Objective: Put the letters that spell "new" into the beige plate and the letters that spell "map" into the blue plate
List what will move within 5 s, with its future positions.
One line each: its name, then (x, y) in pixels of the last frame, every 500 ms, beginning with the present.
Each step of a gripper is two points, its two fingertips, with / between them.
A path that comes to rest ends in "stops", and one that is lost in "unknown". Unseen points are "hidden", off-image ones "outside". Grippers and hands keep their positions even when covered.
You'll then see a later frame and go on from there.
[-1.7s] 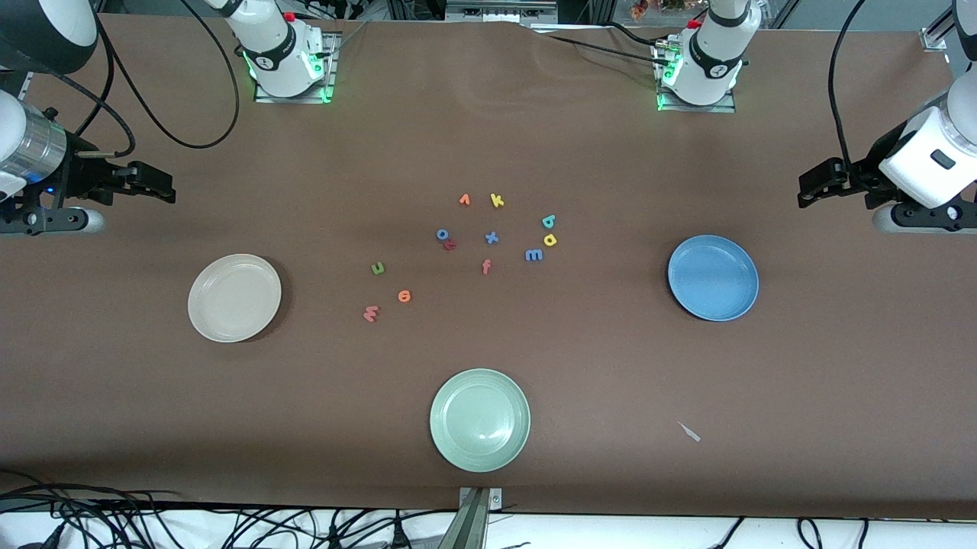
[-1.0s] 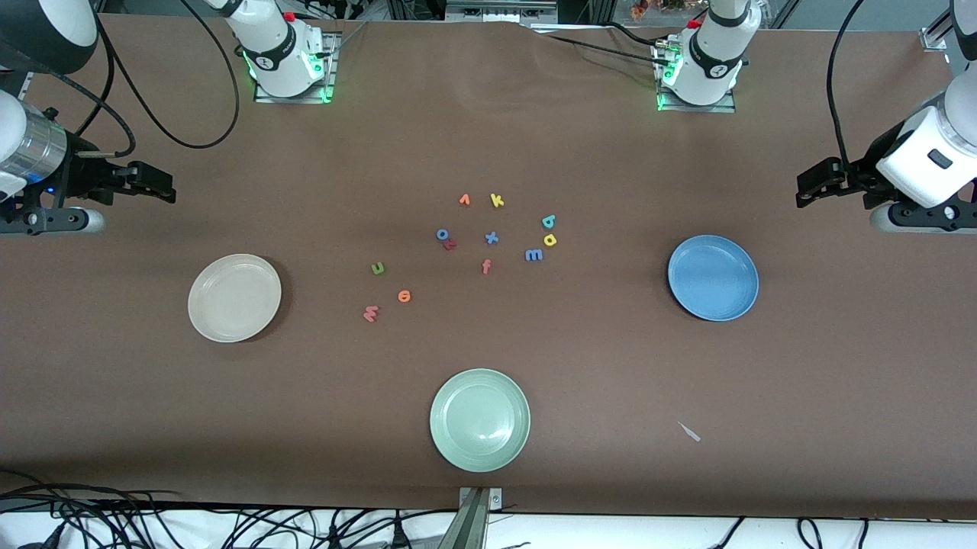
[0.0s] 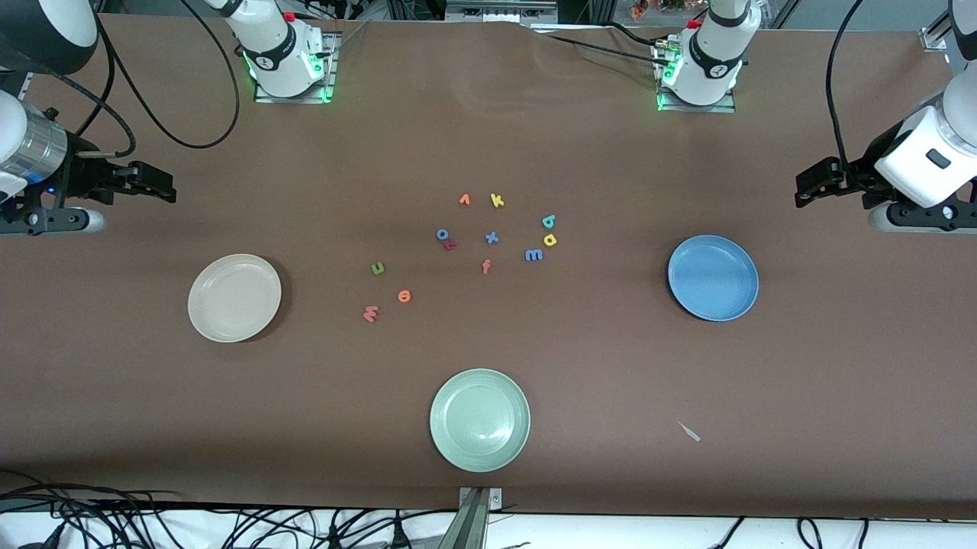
robot's right gripper: (116, 200)/(172, 198) (116, 199)/(172, 198) (116, 199)/(173, 198) (116, 200)/(173, 198) (117, 200)/(173, 198) (117, 199)/(174, 197) (122, 204)/(178, 199) (135, 210)/(189, 205) (174, 215)/(226, 213) (233, 237)/(283, 239) (283, 267)/(327, 275)

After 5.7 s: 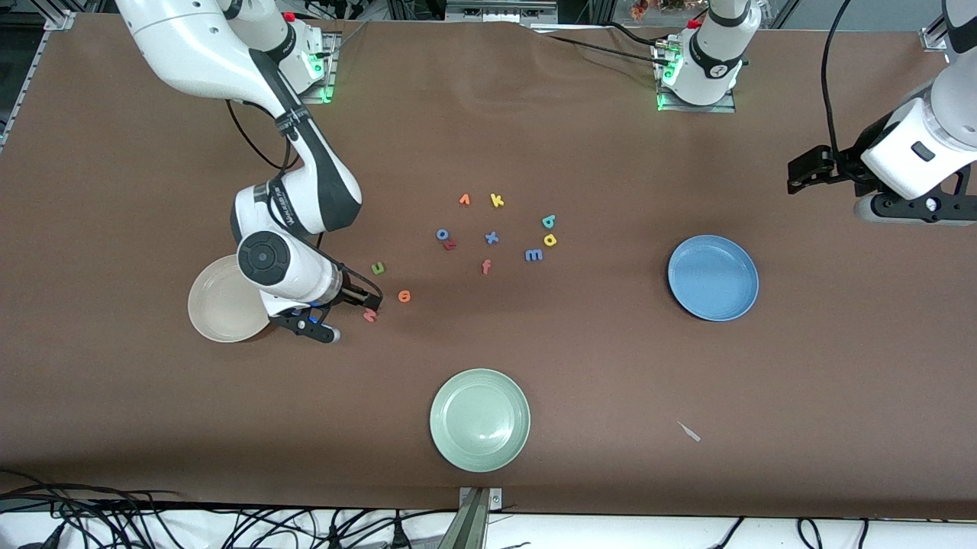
pink letter w: (371, 314) (371, 314) (371, 314) (371, 314) (371, 314) (369, 314) (368, 314) (351, 315) (302, 303) (279, 298) (260, 293)
robot's left gripper: (791, 187)/(853, 190) (785, 180)/(847, 183) (742, 209)/(797, 217) (636, 228)/(679, 252) (564, 241)/(593, 274) (538, 235)/(558, 269) (531, 233)/(544, 267) (530, 240)/(539, 270) (530, 252)/(533, 263) (545, 257)/(548, 267) (618, 264)/(620, 276)
robot's right gripper: (331, 287)/(370, 302) (339, 295)/(376, 310) (351, 300)/(386, 313) (353, 301)/(385, 313) (360, 303)/(381, 312) (365, 306)/(375, 310) (366, 307)/(375, 311) (346, 305)/(357, 308) (295, 294)/(307, 295) (259, 284)/(270, 284) (251, 287)/(264, 286)

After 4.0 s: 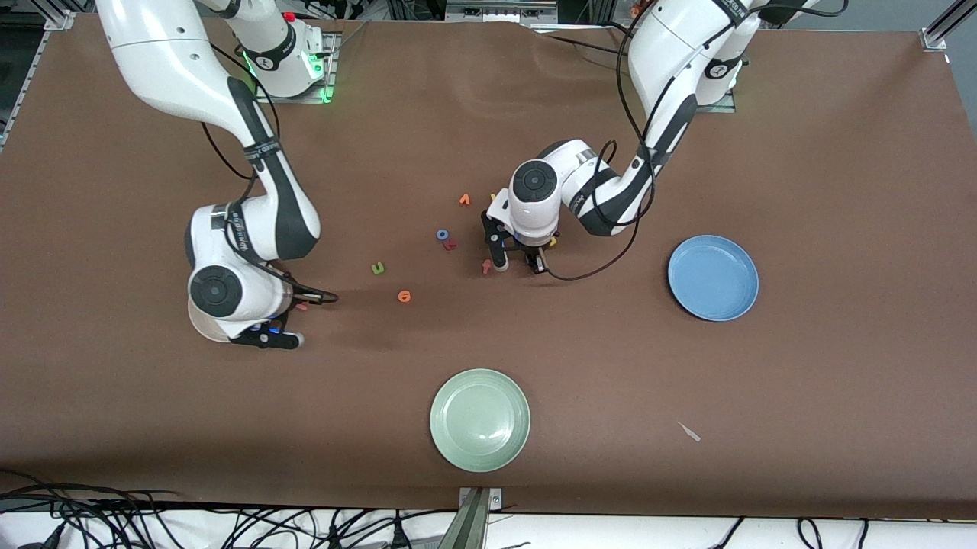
pink letter w: (302, 303) (279, 298) (260, 293) (263, 293) stops
robot's left gripper: (530, 252)/(533, 263) (545, 257)/(548, 267) (617, 264)/(620, 276) (678, 276)/(679, 289) (700, 267)/(701, 278) (699, 262)/(700, 287) (685, 228)/(695, 270) (629, 221)/(655, 256) (559, 214)/(597, 229) (542, 227)/(578, 233) (538, 231)/(562, 234)
robot's right gripper: (295, 294)/(307, 295) (259, 284)/(271, 284) (251, 287)/(264, 286) (258, 283)/(298, 285) (313, 269)/(352, 280) (345, 264)/(381, 278) (360, 256)/(394, 269) (363, 260)/(393, 271) (366, 263)/(388, 272) stops

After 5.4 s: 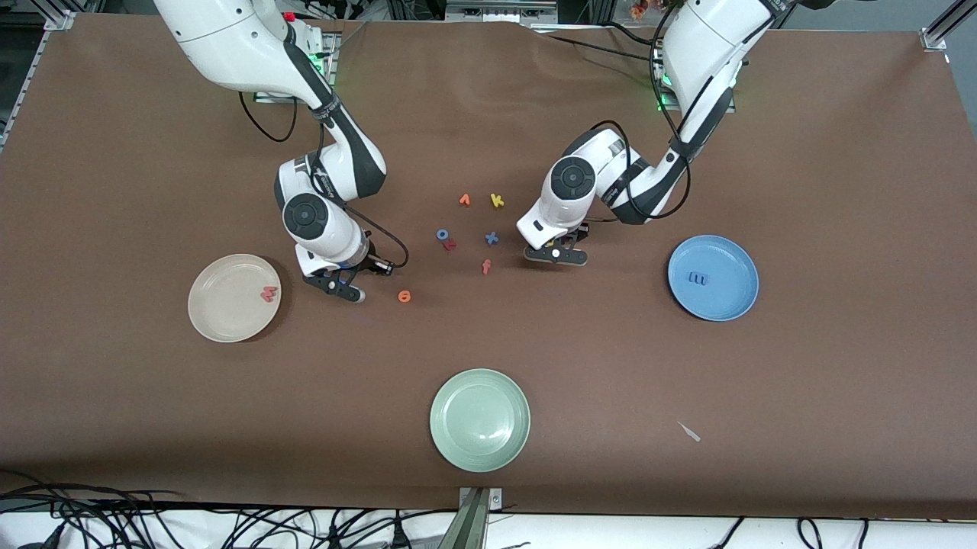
green letter n: (377, 268) (377, 269) (374, 271) (350, 280) (284, 288) (261, 299) stops
robot's left gripper: (540, 236)/(561, 238) (542, 239)/(557, 241) (544, 241)/(556, 242) (587, 236)/(601, 239) (659, 250)/(673, 255) (704, 255)/(716, 263) (716, 260)/(729, 269) (697, 251)/(730, 275) (640, 227)/(676, 249) (564, 210)/(595, 235) (541, 202)/(566, 230)
robot's right gripper: (370, 266)/(383, 271) (371, 266)/(382, 271) (371, 269)/(382, 274) (338, 279)/(351, 283) (274, 286)/(287, 288) (247, 289)/(265, 290) (253, 290)/(294, 294) (312, 284)/(352, 289) (358, 285)/(397, 288) (376, 291)/(415, 292) (378, 291)/(417, 293)

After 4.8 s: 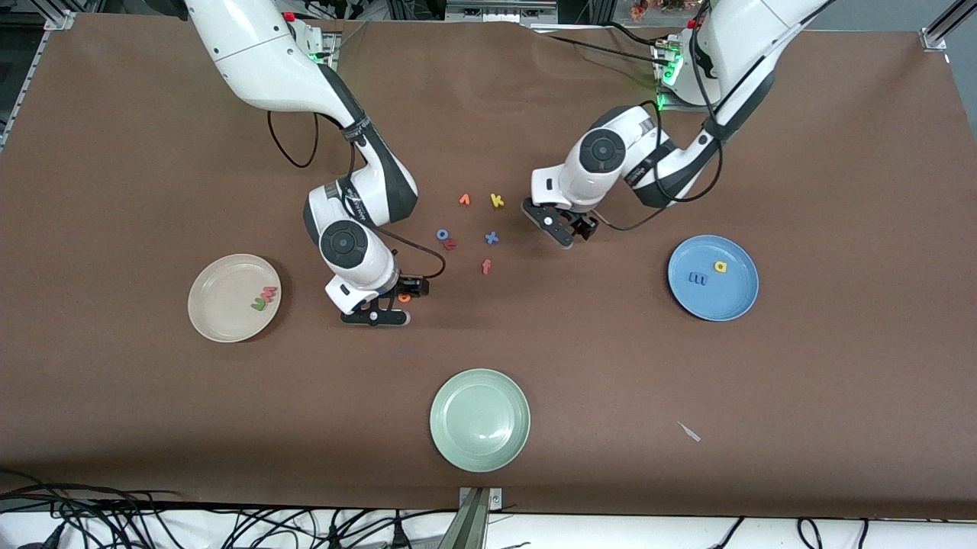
orange letter e: (405, 296) (405, 296) (405, 296) (404, 296) (397, 299) hidden hidden hidden (267, 297) stops
robot's left gripper: (547, 205)/(575, 232) (542, 208)/(565, 236) (543, 211)/(560, 234) (548, 220)/(555, 231) (550, 226)/(557, 235) (590, 251)/(597, 260) (660, 280)/(667, 290) (715, 291)/(722, 302) (730, 286)/(739, 301) (712, 274)/(732, 311) (705, 262)/(733, 299)
robot's right gripper: (377, 292)/(417, 293) (382, 292)/(418, 293) (396, 294)/(412, 295) (400, 295)/(411, 295) (383, 296)/(395, 296) (302, 292)/(314, 290) (245, 291)/(258, 289) (229, 291)/(254, 287) (224, 293)/(267, 285) (229, 271)/(274, 260) (241, 259)/(289, 247)

